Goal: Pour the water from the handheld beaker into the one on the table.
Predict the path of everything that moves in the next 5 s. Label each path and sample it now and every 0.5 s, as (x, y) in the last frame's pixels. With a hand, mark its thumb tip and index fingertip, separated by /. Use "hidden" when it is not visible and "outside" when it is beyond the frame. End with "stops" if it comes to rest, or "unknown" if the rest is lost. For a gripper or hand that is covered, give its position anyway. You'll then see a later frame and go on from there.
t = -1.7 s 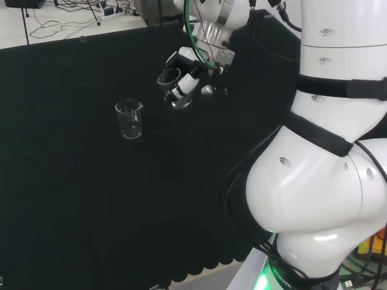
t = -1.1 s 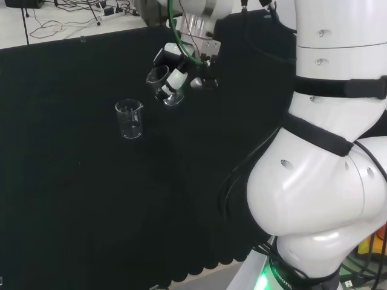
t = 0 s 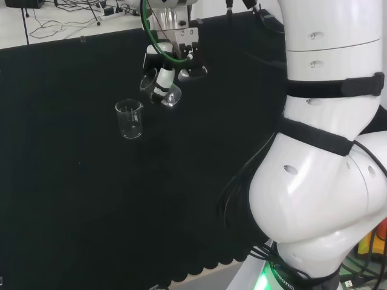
clear glass beaker: (160, 88) (159, 89) (155, 90) (152, 91) (152, 90) (151, 88) (149, 88) (147, 88) stops
robot hand: (154, 101)/(146, 74) (153, 103)/(145, 75) (150, 104)/(141, 77) (147, 105)/(136, 79) (147, 105)/(135, 79) (146, 103)/(135, 77) (145, 103)/(134, 78) (144, 104)/(133, 78) stops

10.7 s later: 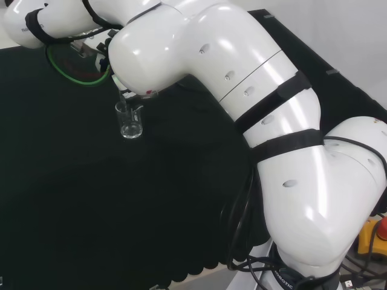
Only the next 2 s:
clear glass beaker: (138, 88) (140, 87) (141, 85) (145, 83) (150, 80)
robot hand: (135, 103)/(124, 80) (136, 101)/(125, 78) (137, 99)/(126, 76) (141, 97)/(129, 74) (146, 95)/(133, 71)

